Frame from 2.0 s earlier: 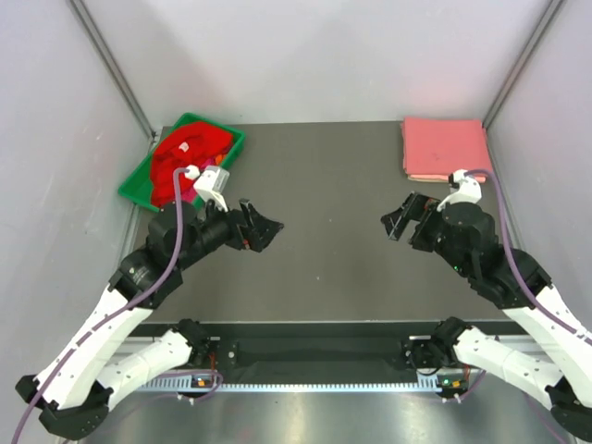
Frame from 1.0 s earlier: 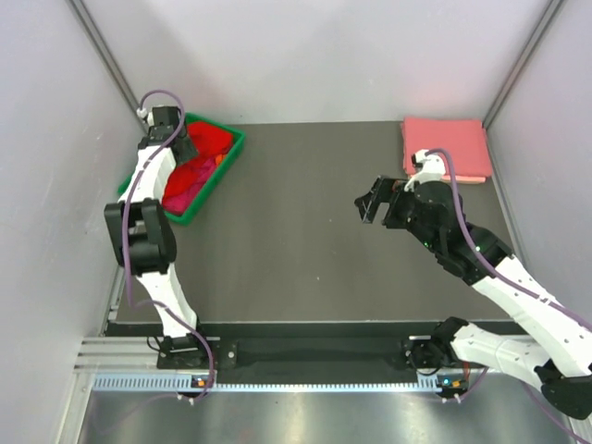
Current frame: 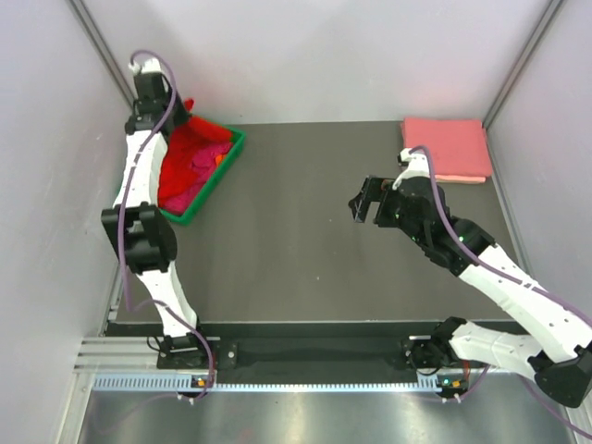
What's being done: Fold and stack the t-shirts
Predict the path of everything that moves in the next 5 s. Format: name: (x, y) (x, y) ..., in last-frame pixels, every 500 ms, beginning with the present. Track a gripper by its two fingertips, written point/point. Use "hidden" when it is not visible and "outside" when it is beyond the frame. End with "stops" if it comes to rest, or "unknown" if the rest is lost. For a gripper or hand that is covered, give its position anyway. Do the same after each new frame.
red t-shirt: (182, 153) (217, 168) (278, 222) (299, 243) (301, 248) (301, 249) (303, 248) (312, 244) (320, 241) (325, 237) (329, 229)
robot's left gripper: (187, 113)/(187, 113) (172, 31)/(172, 31) (239, 98)/(239, 98) (311, 149)/(311, 149) (283, 159)/(293, 155) (253, 219)/(265, 218) (253, 244)/(263, 243) (264, 274)/(274, 273) (268, 293)/(279, 293) (274, 296)/(274, 296) (291, 203)/(291, 203)
robot's right gripper: (351, 202)/(384, 203) (368, 199)/(401, 202) (384, 213)/(416, 216) (360, 237)/(387, 237) (341, 247)/(354, 249) (333, 249)/(341, 250) (336, 249)/(336, 249) (403, 211)/(403, 211) (416, 230)/(416, 230) (425, 226)/(425, 226) (444, 221)/(444, 221)

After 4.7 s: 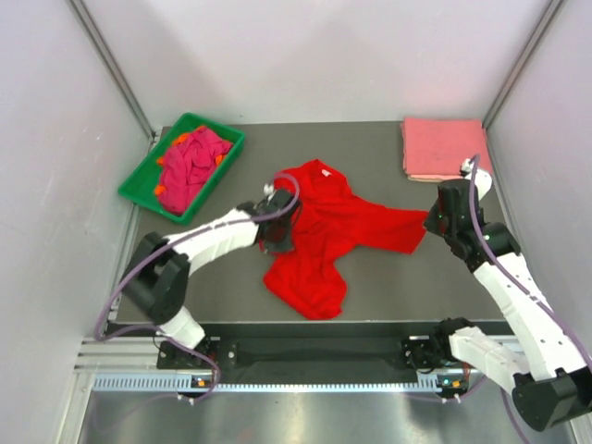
red t-shirt: (328, 234) (330, 225) (331, 220) (331, 220) (331, 220) (331, 220) (331, 220) (331, 220) (340, 209) (365, 221) (365, 246)
robot's left gripper: (284, 251)/(284, 251) (279, 194)/(289, 194) (266, 261)/(275, 261) (273, 283)/(280, 282) (274, 292)/(282, 291) (274, 282)/(282, 281) (273, 285)/(281, 284) (274, 290)/(281, 289) (279, 255)/(279, 255) (206, 130)/(206, 130) (243, 161)/(243, 161)
robot's right gripper: (433, 216)/(433, 216) (443, 223)/(443, 223) (429, 223)/(429, 223) (427, 224)/(427, 224) (426, 223)/(426, 223) (426, 225)/(426, 225) (425, 225)/(425, 225) (425, 225)/(425, 225) (431, 213)/(431, 213) (547, 158)/(547, 158) (511, 159)/(511, 159)

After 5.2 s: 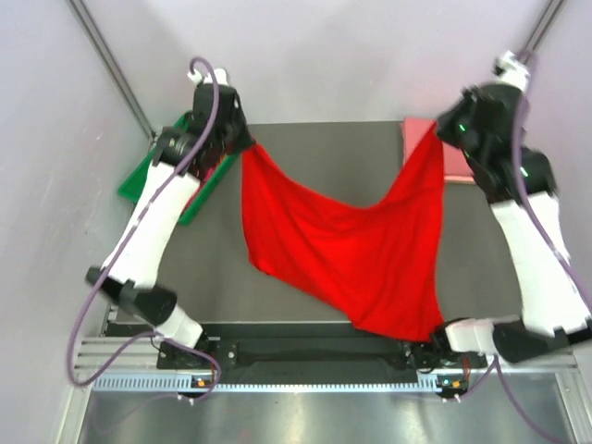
red t-shirt: (355, 246) (366, 117) (338, 181) (323, 208) (338, 222) (346, 262) (360, 178) (343, 121) (337, 182) (329, 212) (329, 213)
robot's left gripper: (249, 137)/(249, 137) (233, 60)/(233, 60) (213, 197)/(213, 197) (202, 226)/(202, 226) (152, 152)/(152, 152) (159, 142)/(159, 142) (235, 80)/(235, 80) (206, 121)/(206, 121) (218, 238)/(218, 238) (233, 270)/(233, 270) (229, 271)/(229, 271)
robot's right gripper: (444, 115)/(444, 115) (536, 4)/(536, 4) (473, 176)/(473, 176) (457, 240)/(457, 240) (575, 199)/(575, 199) (568, 171)/(568, 171) (485, 19)/(485, 19) (534, 40)/(534, 40) (470, 241)/(470, 241) (484, 264)/(484, 264) (477, 279)/(477, 279)

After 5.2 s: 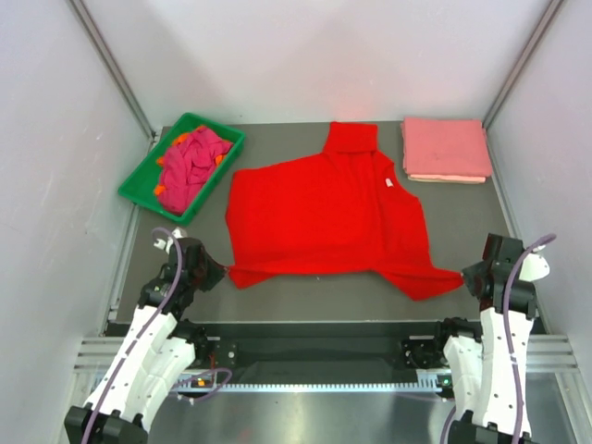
red t-shirt: (329, 214) (329, 214) (331, 212) (343, 222) (345, 227) (343, 223) (341, 216) (339, 211) (340, 205) (345, 195) (359, 231)
robot's left gripper: (226, 270)/(226, 270) (225, 267)/(225, 267) (236, 269)/(236, 269) (244, 278)/(244, 278) (246, 277)/(246, 277) (246, 234)/(246, 234) (252, 215)/(252, 215) (231, 214)/(231, 214) (222, 218)/(222, 218) (166, 129)/(166, 129) (129, 128)/(129, 128)
robot's right gripper: (471, 279)/(471, 279) (459, 267)/(459, 267) (485, 248)/(485, 248) (505, 270)/(505, 270) (499, 274)/(499, 274) (461, 252)/(461, 252) (448, 251)/(448, 251) (439, 262)/(439, 262) (453, 268)/(453, 268) (529, 177)/(529, 177) outside

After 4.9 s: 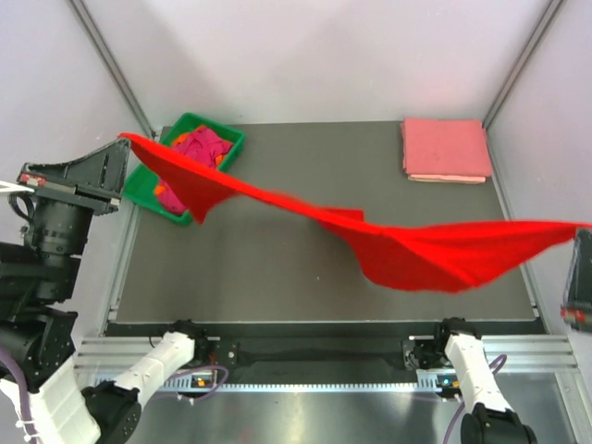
red t-shirt: (365, 227) (332, 248) (367, 135) (373, 123) (333, 185) (323, 205) (321, 209) (320, 212) (332, 196) (355, 163) (373, 163)
robot's left gripper: (127, 133)/(127, 133) (198, 98)/(198, 98) (250, 50)/(250, 50) (226, 87)/(226, 87) (204, 204)/(204, 204) (201, 237)/(201, 237) (204, 238)/(204, 238) (214, 236)/(214, 236) (209, 176)/(209, 176) (185, 64)/(185, 64) (201, 52)/(201, 52)
robot's right gripper: (590, 219)/(590, 219) (513, 97)/(513, 97) (531, 8)/(531, 8) (548, 65)/(548, 65) (453, 234)/(453, 234) (449, 269)/(449, 269) (442, 278)/(442, 278) (434, 275)/(434, 275) (455, 191)/(455, 191) (568, 74)/(568, 74) outside

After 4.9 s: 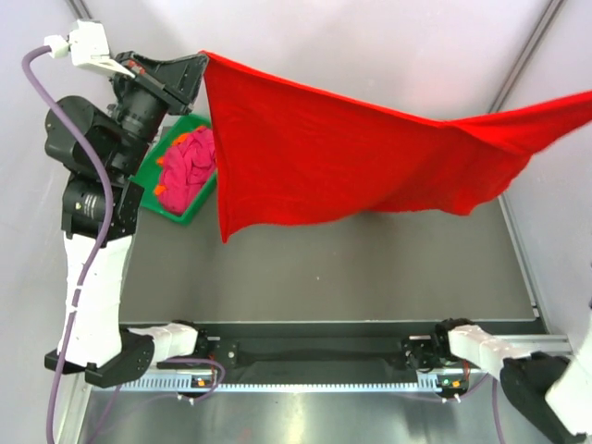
red t-shirt: (365, 153) (388, 191) (387, 208) (381, 170) (376, 133) (362, 157) (346, 193) (340, 216) (344, 221) (347, 212) (345, 203)
robot's left gripper: (202, 53)/(202, 53) (166, 52)/(166, 52) (215, 50)/(215, 50) (257, 30)/(257, 30) (231, 91)/(231, 91) (214, 209)/(214, 209) (213, 246)/(213, 246) (224, 247)/(224, 247) (240, 237)/(240, 237) (271, 179)/(271, 179) (261, 176)/(261, 176)
robot's right gripper: outside outside outside outside (520, 45)/(520, 45) (446, 237)/(446, 237) (460, 261)/(460, 261) (481, 279)/(481, 279) (478, 280)/(478, 280) (453, 251)/(453, 251) (424, 238)/(424, 238)

